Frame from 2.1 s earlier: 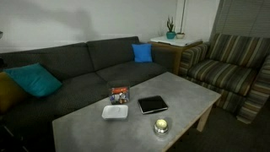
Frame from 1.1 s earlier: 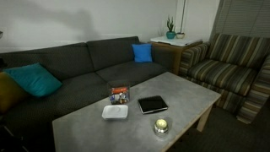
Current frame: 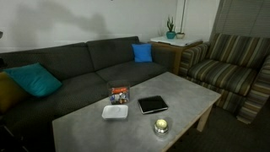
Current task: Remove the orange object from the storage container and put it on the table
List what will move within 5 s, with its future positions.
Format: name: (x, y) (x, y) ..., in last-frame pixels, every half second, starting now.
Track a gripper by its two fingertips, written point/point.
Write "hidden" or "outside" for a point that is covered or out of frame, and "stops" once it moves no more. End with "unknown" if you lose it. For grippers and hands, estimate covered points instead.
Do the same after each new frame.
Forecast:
gripper: outside outside/(115, 1) (139, 19)/(121, 22) (135, 30)/(119, 32) (134, 30)/(119, 32) (132, 42)/(119, 44) (125, 57)/(112, 57) (123, 59)/(110, 58) (117, 66)/(104, 66) (115, 77)/(103, 77) (116, 78)/(103, 78)

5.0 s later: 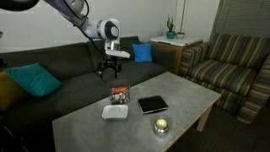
gripper: (116, 78)/(103, 78) (121, 81)/(109, 83) (121, 81)/(109, 83) (118, 85)/(106, 86) (119, 88)/(106, 89) (122, 84)/(110, 86) (125, 85)/(113, 88) (124, 85)/(112, 88) (122, 88)/(109, 90) (121, 91)/(108, 90) (122, 88)/(111, 86)

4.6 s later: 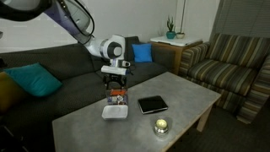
gripper: (121, 91)/(109, 89) (122, 88)/(111, 86) (123, 88)/(112, 85) (123, 90)/(112, 87) (122, 93)/(111, 90) (122, 93)/(111, 89) (123, 92)/(113, 90) (124, 93)/(113, 90) (125, 92)/(112, 92) (125, 90)/(114, 94) (126, 89)/(115, 94)

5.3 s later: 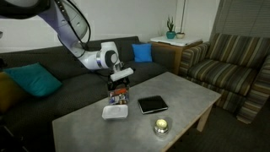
gripper: (127, 89)/(116, 95) (128, 85)/(118, 91) (127, 83)/(117, 88) (125, 85)/(114, 90) (123, 86)/(113, 91) (123, 89)/(112, 93) (122, 90)/(112, 94) (126, 89)/(115, 94) (127, 87)/(116, 92) (125, 87)/(114, 92) (124, 87)/(113, 92)

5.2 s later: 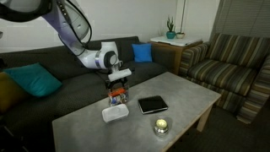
gripper: (123, 87)/(113, 92) (122, 88)/(111, 92) (123, 88)/(113, 93) (124, 85)/(117, 92) (126, 84)/(119, 91) (125, 82)/(115, 86) (119, 84)/(107, 85) (119, 89)/(107, 89) (119, 86)/(107, 85) (121, 85)/(108, 84) (121, 86)/(109, 85)

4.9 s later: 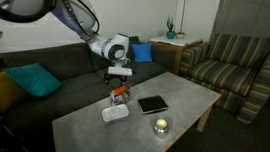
gripper: (121, 86)/(109, 85) (123, 88)/(111, 88) (123, 89)/(111, 88) (122, 91)/(110, 89) (124, 88)/(112, 87) (126, 84)/(114, 86) (126, 88)/(115, 88) (129, 90)/(118, 89) (128, 90)/(117, 88) (127, 92)/(117, 89) (126, 92)/(117, 89)

